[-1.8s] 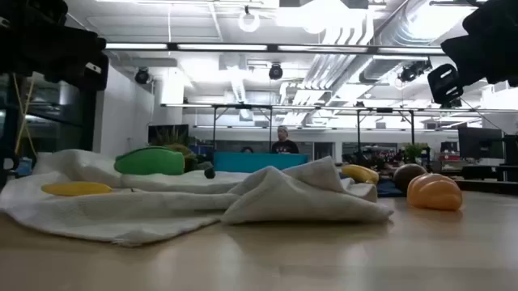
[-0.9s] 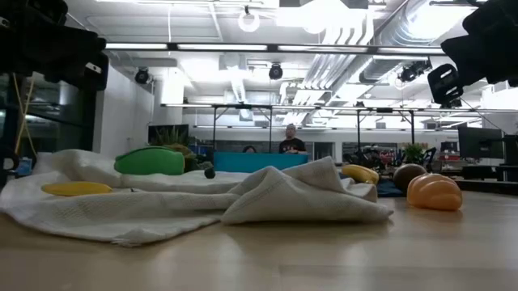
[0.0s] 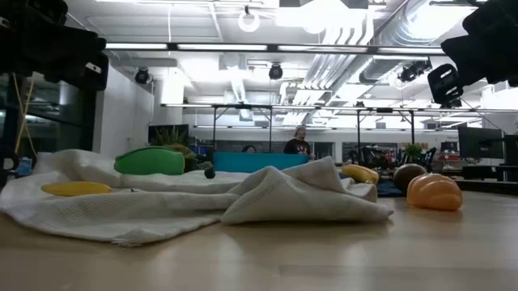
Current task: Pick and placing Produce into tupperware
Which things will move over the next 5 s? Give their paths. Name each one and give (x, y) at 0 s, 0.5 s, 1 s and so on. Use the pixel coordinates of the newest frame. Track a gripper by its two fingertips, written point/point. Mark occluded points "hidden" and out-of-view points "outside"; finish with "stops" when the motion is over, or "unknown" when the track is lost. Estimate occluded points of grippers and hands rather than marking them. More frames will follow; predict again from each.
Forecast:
robot's left gripper: (108, 47)/(102, 44) (108, 47)/(102, 44) (108, 47)/(102, 44) (108, 47)/(102, 44) (108, 47)/(102, 44) (108, 47)/(102, 44) (111, 49)/(106, 46) (111, 49)/(106, 46) (99, 43)/(96, 35) (106, 48)/(104, 40) (122, 22)/(119, 15)
robot's right gripper: (445, 47)/(445, 47) (446, 47)/(445, 47) (445, 47)/(445, 47) (446, 47)/(445, 47) (446, 25)/(446, 25) (419, 0)/(419, 0) outside outside outside (369, 15)/(369, 15) (378, 30)/(379, 30)

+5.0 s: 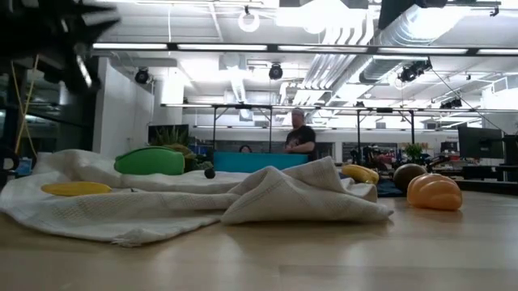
robot's left gripper: (120, 13)/(117, 6) outside outside outside outside outside outside stops
robot's right gripper: (379, 31)/(379, 31) (371, 58)/(371, 58) (359, 62)/(359, 62) (362, 88)/(370, 91) (357, 103)/(367, 106) (361, 131)/(371, 133) (360, 148)/(376, 151) (356, 152)/(373, 156) (354, 170)/(371, 173) (351, 180)/(368, 183) (352, 181)/(367, 184)

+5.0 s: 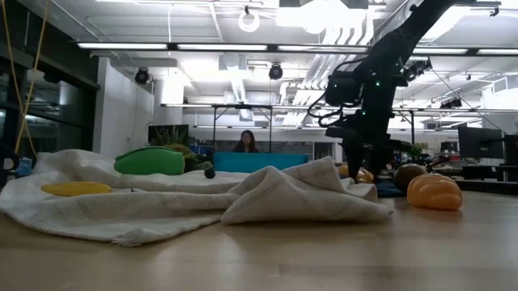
yellow toy produce: (356, 175) (356, 175) (356, 175) (345, 167) (332, 149) (318, 121) (309, 79) (301, 43) (287, 57) (272, 70) (263, 87)
robot's left gripper: outside outside outside outside outside outside outside outside (178, 2)/outside stops
robot's right gripper: (352, 181)/(367, 184) (354, 182)/(366, 184) (353, 181)/(365, 184) (349, 178)/(361, 181) (328, 152)/(338, 156) (311, 126)/(321, 130) (312, 82)/(322, 88) (292, 35)/(300, 46) (275, 33)/(283, 45) (264, 71)/(273, 80) (258, 86)/(268, 92)

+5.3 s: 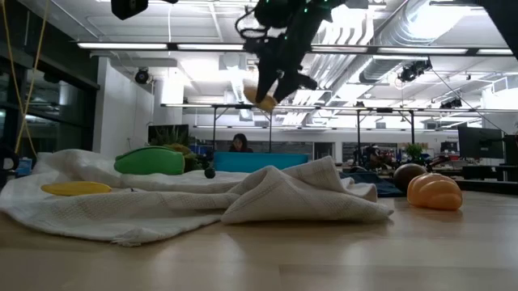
yellow toy produce: (261, 99) (259, 127) (259, 145) (259, 147) (258, 147) hidden hidden hidden hidden hidden hidden
robot's left gripper: (177, 2)/outside (176, 3)/outside (174, 6)/(175, 1) (174, 6)/(175, 1) (174, 6)/(175, 1) (172, 4)/outside (161, 16)/(162, 11) (160, 16)/(161, 11) (161, 16)/(162, 11) (155, 16)/(156, 11) (143, 7)/(142, 1)
robot's right gripper: (257, 104)/(267, 109) (256, 137)/(266, 141) (257, 153)/(267, 156) (257, 153)/(268, 155) (254, 152)/(267, 155) (250, 141)/(263, 146) (269, 76)/(279, 84) (314, 41)/(324, 50) (352, 35)/(362, 42) (382, 36)/(396, 42) (380, 60)/(402, 66)

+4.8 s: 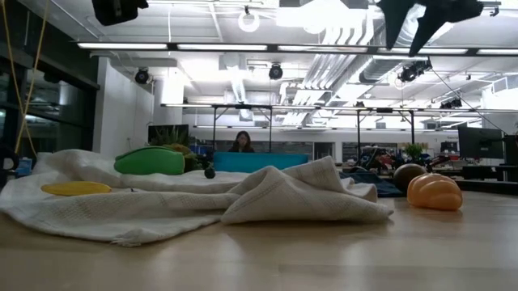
robot's right gripper: (389, 52)/(409, 58) (373, 78)/(396, 81) (364, 105)/(388, 106) (365, 106)/(400, 105) (364, 106)/(400, 106) (368, 106)/(403, 105) (372, 107)/(407, 105) (383, 127)/(421, 124) (395, 150)/(435, 150) (392, 160)/(431, 161) (379, 159)/(415, 162)

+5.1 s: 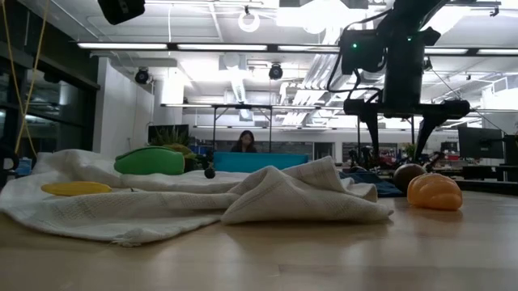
brown kiwi: (410, 179) (410, 179) (410, 179) (410, 179) (410, 179) (410, 179) (410, 179) (409, 179) (393, 167) (381, 152) (369, 136)
robot's right gripper: (378, 158)/(414, 162) (380, 159)/(417, 162) (393, 161)/(432, 161) (389, 161)/(426, 162) (390, 171)/(427, 172) (390, 179)/(428, 182) (393, 179)/(425, 182) (392, 178)/(423, 181) (378, 166)/(407, 169) (367, 151)/(395, 156) (356, 134)/(381, 139)

